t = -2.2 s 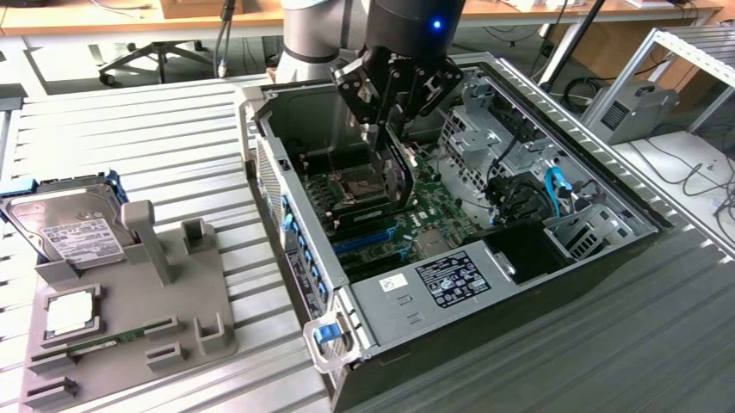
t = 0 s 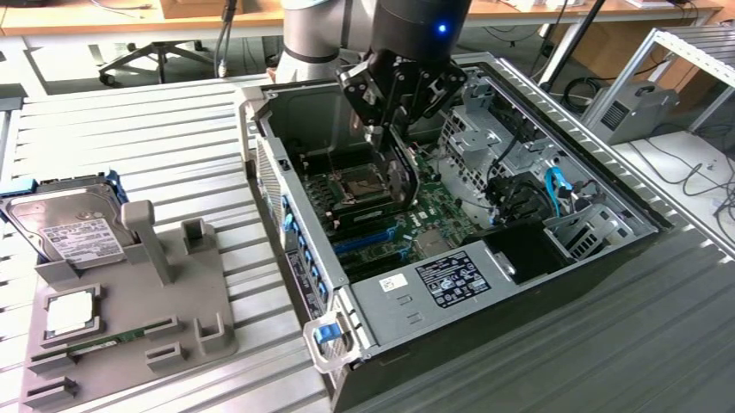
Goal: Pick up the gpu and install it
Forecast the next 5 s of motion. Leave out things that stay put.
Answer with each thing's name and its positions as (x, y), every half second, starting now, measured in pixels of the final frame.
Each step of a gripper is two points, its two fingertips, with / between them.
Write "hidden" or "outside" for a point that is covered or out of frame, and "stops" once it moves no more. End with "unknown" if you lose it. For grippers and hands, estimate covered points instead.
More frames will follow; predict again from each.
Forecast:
graphics card with black fan: (390, 156) (393, 157) (395, 157) (397, 157) (398, 157) (400, 157) (401, 157) (404, 156) (411, 152) (417, 148) (423, 144)
gripper: (395, 145)/(382, 147) (397, 145)/(384, 147) (399, 145)/(386, 147) (401, 145)/(388, 147) (402, 145)/(389, 147) (403, 145)/(391, 147) (405, 146)/(392, 148) (407, 146)/(394, 148) (411, 146)/(399, 149) (434, 147)/(423, 148) (435, 138)/(424, 140)

